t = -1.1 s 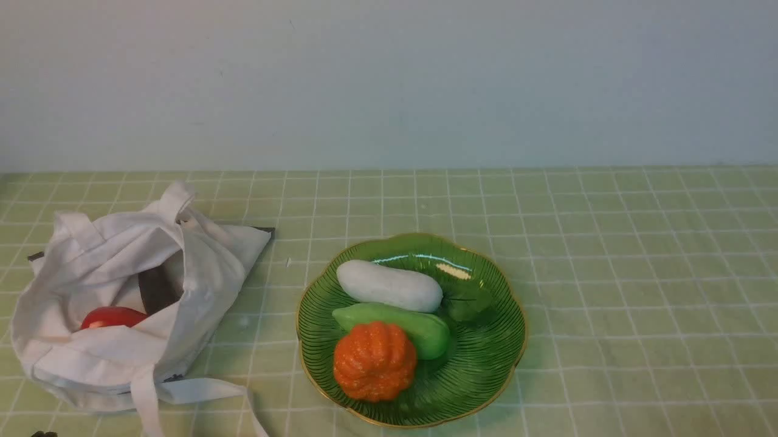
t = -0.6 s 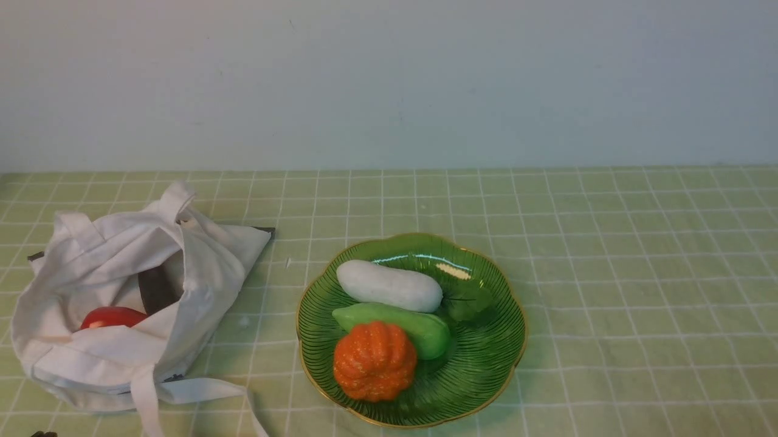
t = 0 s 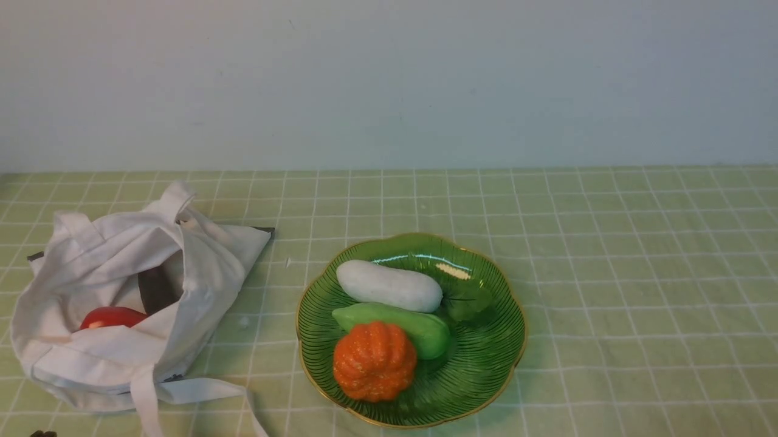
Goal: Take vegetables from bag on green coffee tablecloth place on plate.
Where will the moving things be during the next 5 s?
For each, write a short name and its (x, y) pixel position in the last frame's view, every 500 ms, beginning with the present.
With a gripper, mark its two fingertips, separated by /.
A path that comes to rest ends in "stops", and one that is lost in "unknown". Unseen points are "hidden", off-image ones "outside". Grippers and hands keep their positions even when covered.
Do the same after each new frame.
dark purple eggplant: (165, 282) (165, 282) (165, 282) (165, 282) (165, 282) (165, 282) (161, 273) (146, 251) (125, 240) (169, 253) (344, 312)
robot's left gripper: outside outside outside (167, 263)/(167, 263) (131, 270)/(133, 269) (146, 307)/(187, 295) (156, 307)/(184, 298) (122, 265)/(154, 262) (65, 303)/(104, 299) (176, 260)/(214, 267) (431, 382)/(460, 405)

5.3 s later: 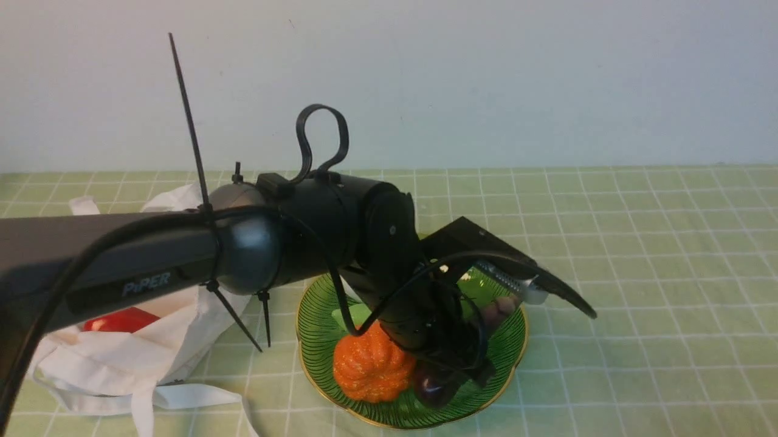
robot's left gripper: (447, 360)/(474, 383) (421, 322)/(468, 362) (331, 159)/(331, 159) (221, 193)/(221, 193) (170, 201)/(170, 201) (38, 268)/(38, 268) (51, 428)/(51, 428) outside stops

